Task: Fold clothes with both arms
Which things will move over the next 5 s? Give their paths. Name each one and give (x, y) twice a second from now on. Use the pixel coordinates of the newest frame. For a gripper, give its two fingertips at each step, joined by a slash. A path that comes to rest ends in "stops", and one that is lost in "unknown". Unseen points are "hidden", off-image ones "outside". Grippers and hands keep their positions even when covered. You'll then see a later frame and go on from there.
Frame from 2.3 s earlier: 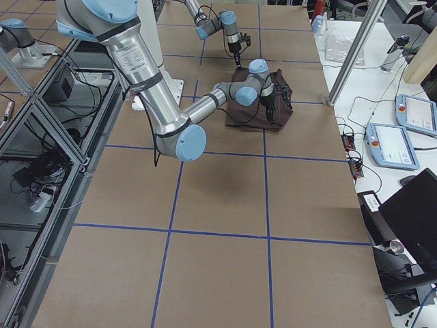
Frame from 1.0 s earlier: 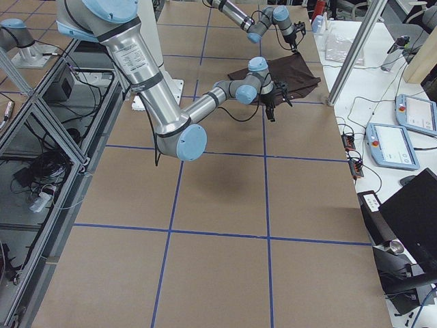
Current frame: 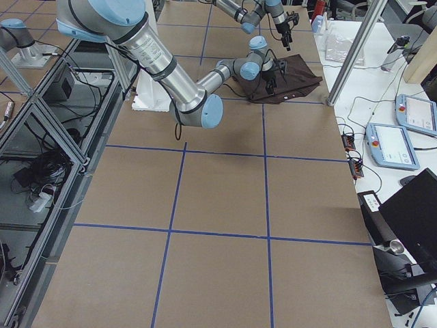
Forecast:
dark brown shirt: (281, 81) (281, 81) (282, 81) (282, 81) (275, 85) (267, 89) (259, 94) (249, 100) (247, 101) stops
robot's left gripper: (290, 44)/(288, 52) (290, 44)/(287, 52) (289, 44)/(287, 52) (289, 44)/(287, 52) (289, 45)/(287, 53) (289, 45)/(287, 53) (289, 46)/(286, 53) (288, 47)/(286, 54) (282, 48)/(280, 54) (269, 44)/(266, 50) (264, 45)/(261, 51)
robot's right gripper: (275, 87)/(273, 97) (273, 92)/(272, 99) (271, 97)/(271, 103) (271, 100)/(270, 104) (269, 100)/(269, 100) (255, 103)/(255, 103) (232, 111)/(232, 111) (220, 118)/(220, 118) (218, 113)/(218, 118) (210, 103)/(213, 113) (209, 103)/(212, 109)

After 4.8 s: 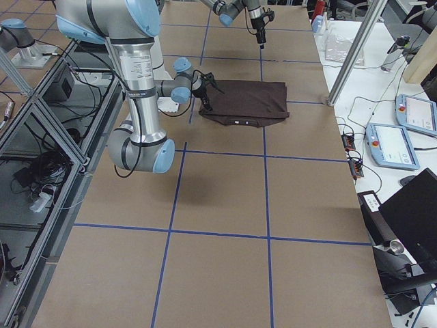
robot's left gripper: (265, 45)/(262, 50) (263, 46)/(261, 51) (263, 46)/(261, 52) (262, 47)/(260, 52) (262, 47)/(260, 53) (262, 48)/(260, 53) (262, 48)/(260, 54) (262, 48)/(260, 54) (261, 49)/(259, 54) (260, 50)/(258, 55) (238, 63)/(239, 66)
robot's right gripper: (208, 101)/(211, 111) (210, 105)/(212, 108) (209, 106)/(211, 110) (207, 108)/(209, 112) (206, 106)/(208, 110) (206, 107)/(207, 111) (207, 110)/(207, 110) (206, 115)/(206, 115) (201, 116)/(201, 117) (201, 106)/(201, 113) (209, 96)/(207, 111)

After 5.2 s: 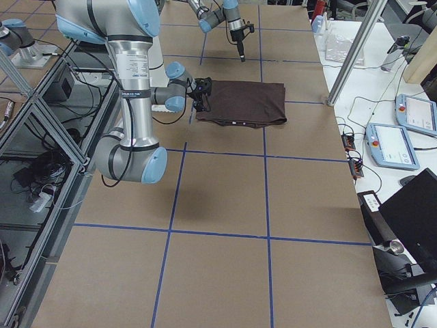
robot's left gripper: (228, 69)/(230, 71) (212, 78)/(214, 80) (207, 80)/(209, 83) (204, 81)/(206, 84) (202, 81)/(204, 84) stops
robot's right gripper: (213, 97)/(210, 112) (216, 97)/(212, 112) (216, 98)/(212, 113) (216, 99)/(212, 113) (216, 99)/(212, 114) (216, 100)/(212, 114) (216, 100)/(211, 114) (213, 103)/(207, 114) (209, 103)/(202, 114) (204, 106)/(198, 115) (204, 106)/(198, 116)

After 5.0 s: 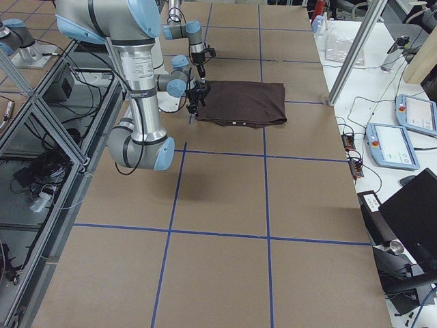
dark brown shirt: (242, 103) (242, 103) (242, 103) (242, 103) (242, 103) (239, 99) (236, 98) (234, 97) (232, 96) (234, 96) (236, 96)
robot's left gripper: (203, 84)/(203, 84) (203, 84)/(203, 84) (203, 84)/(203, 84) (203, 84)/(203, 84) (203, 84)/(203, 84) (200, 75)/(200, 75) (192, 53)/(192, 53) (206, 57)/(206, 57) (226, 61)/(226, 61) (238, 65)/(239, 66) (246, 70)/(246, 70)
robot's right gripper: (204, 107)/(198, 116) (204, 108)/(198, 118) (203, 109)/(198, 118) (202, 111)/(200, 114) (203, 111)/(202, 111) (204, 99)/(203, 100) (196, 84)/(195, 84) (210, 87)/(209, 87) (232, 92)/(232, 93) (243, 99)/(243, 100) (247, 102)/(247, 102)

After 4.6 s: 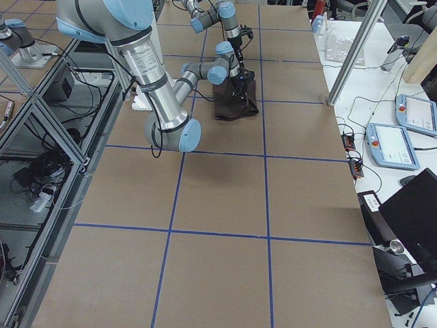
robot's left gripper: (241, 67)/(241, 67) (247, 71)/(247, 71) (247, 71)/(248, 74) (248, 64)/(248, 72) (248, 64)/(248, 71) (248, 64)/(248, 71) (248, 64)/(248, 71) (246, 66)/(247, 74) (246, 73)/(247, 82) (251, 72)/(252, 81) (261, 67)/(262, 76)
robot's right gripper: (245, 100)/(244, 101) (248, 103)/(248, 103) (251, 99)/(248, 105) (244, 89)/(241, 100) (239, 96)/(240, 106) (243, 100)/(244, 109) (261, 102)/(261, 111) (274, 97)/(274, 107) stops

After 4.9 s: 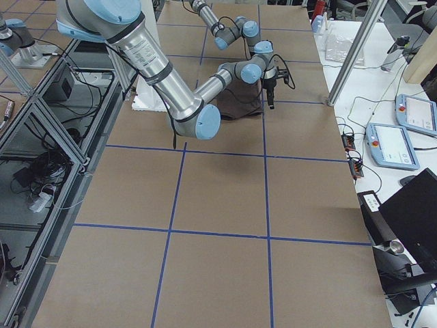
robot's left gripper: (259, 68)/(261, 77) (262, 58)/(263, 67) (252, 39)/(252, 47) (253, 15)/(251, 23) outside/(245, 8) outside outside outside outside stops
robot's right gripper: (272, 98)/(272, 109) (267, 100)/(267, 111) (262, 108)/(265, 120) (261, 141)/(268, 156) (240, 185)/(247, 204) (232, 195)/(234, 218) stops

